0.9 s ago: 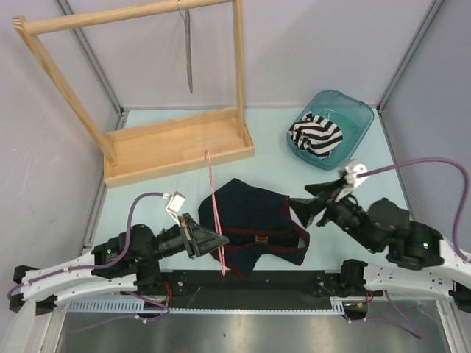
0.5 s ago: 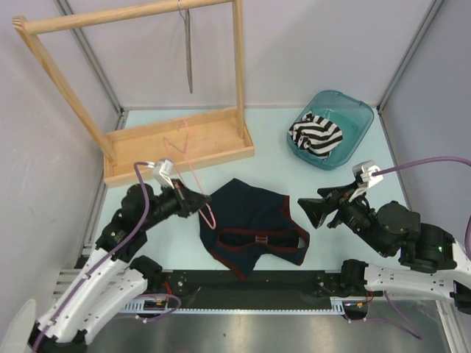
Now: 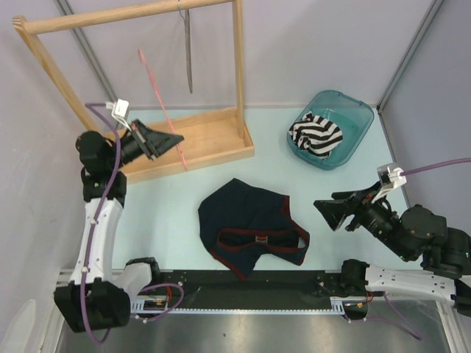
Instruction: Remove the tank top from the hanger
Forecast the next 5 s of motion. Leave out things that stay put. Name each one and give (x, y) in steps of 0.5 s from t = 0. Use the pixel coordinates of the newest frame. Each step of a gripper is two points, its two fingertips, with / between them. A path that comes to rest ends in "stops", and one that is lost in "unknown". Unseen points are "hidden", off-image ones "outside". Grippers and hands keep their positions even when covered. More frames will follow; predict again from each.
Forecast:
pink wire hanger: (163, 110) (159, 72) (155, 58) (151, 64) (148, 63) (156, 67) (147, 64) (148, 64) (150, 64) stops
navy tank top with red trim: (252, 227) (252, 227) (252, 227) (252, 227) (252, 227) (258, 215) (247, 241) (304, 146) (334, 117) (335, 129) (336, 135)
robot's left gripper: (182, 137)/(182, 137) (173, 85)/(173, 85) (174, 80)/(174, 79) (164, 111)/(173, 108) (172, 185)/(184, 186) (186, 197)/(197, 198) (190, 204)/(201, 209) (189, 204)/(200, 208) (191, 204)/(201, 207) (232, 228)/(244, 237) (231, 227)/(243, 238)
robot's right gripper: (315, 200)/(331, 193) (320, 200)/(337, 194) (303, 208)/(322, 201) (259, 226)/(283, 214) (233, 255)/(250, 235) (239, 221)/(253, 210) (232, 241)/(233, 241) (296, 105)/(296, 105) (335, 104)/(336, 104) (327, 126)/(348, 137) (272, 225)/(296, 221)

